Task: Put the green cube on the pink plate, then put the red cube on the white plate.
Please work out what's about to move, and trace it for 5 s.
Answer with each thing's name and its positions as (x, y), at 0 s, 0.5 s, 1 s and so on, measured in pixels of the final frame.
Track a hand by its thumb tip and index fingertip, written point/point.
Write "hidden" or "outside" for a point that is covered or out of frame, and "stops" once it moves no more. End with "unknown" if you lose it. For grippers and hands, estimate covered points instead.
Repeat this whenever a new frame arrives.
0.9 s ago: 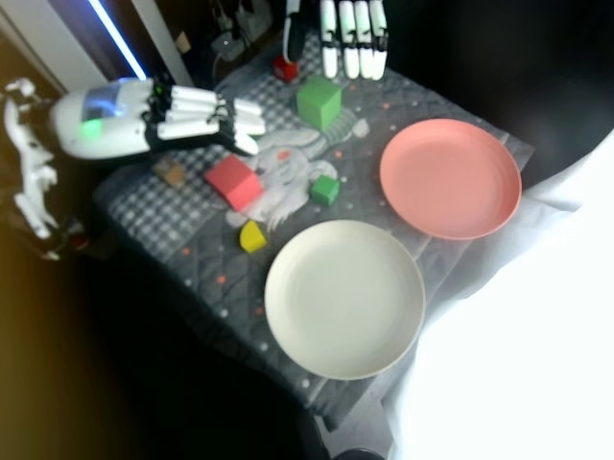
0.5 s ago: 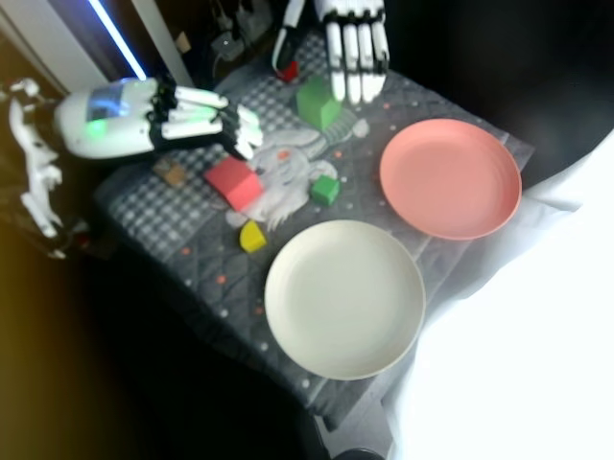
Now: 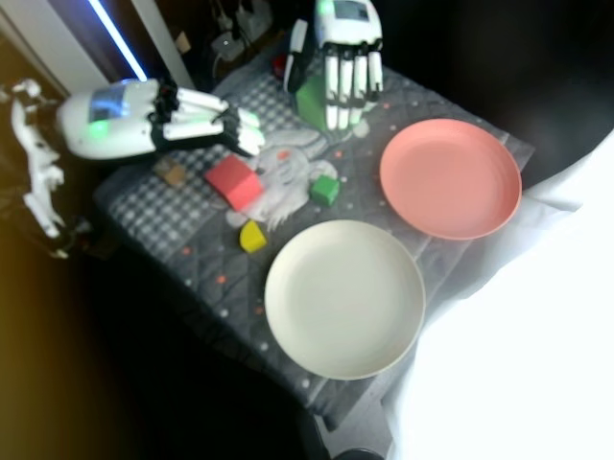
large green cube: (319, 103) (335, 95) (370, 82) (426, 82) (450, 125) (456, 158) (455, 167) stops
large red cube: (234, 182) (234, 182) (234, 182) (234, 182) (234, 182) (234, 182) (234, 182) (234, 182) (234, 184) (248, 193) (279, 211)
left robot hand: (226, 126)/(258, 122) (227, 127)/(259, 122) (228, 128)/(260, 123) (230, 131)/(264, 126) (232, 136)/(267, 129) (232, 138)/(268, 129) (231, 143)/(268, 137) (227, 154)/(267, 154) (223, 164)/(263, 168) (233, 174)/(271, 177) (263, 190)/(304, 192)
right robot hand: (290, 91)/(332, 126) (308, 89)/(342, 113) (343, 82)/(376, 95) (396, 86)/(437, 94) (421, 129)/(461, 144) (420, 146)/(476, 173) (381, 117)/(488, 142) (356, 67)/(480, 70) (344, 29)/(471, 17) (342, 21)/(467, 10) outside

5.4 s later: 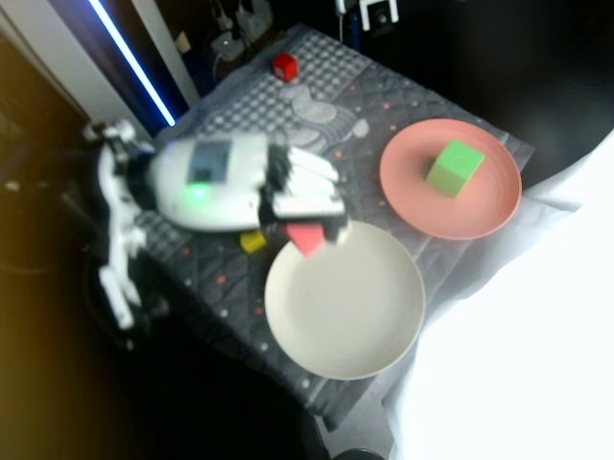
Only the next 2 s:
large red cube: (304, 225) (321, 274) (330, 287) stops
left robot hand: (288, 202)/(331, 204) (308, 248)/(353, 256) (320, 254)/(383, 264) (315, 199)/(382, 201) (302, 129)/(360, 122)

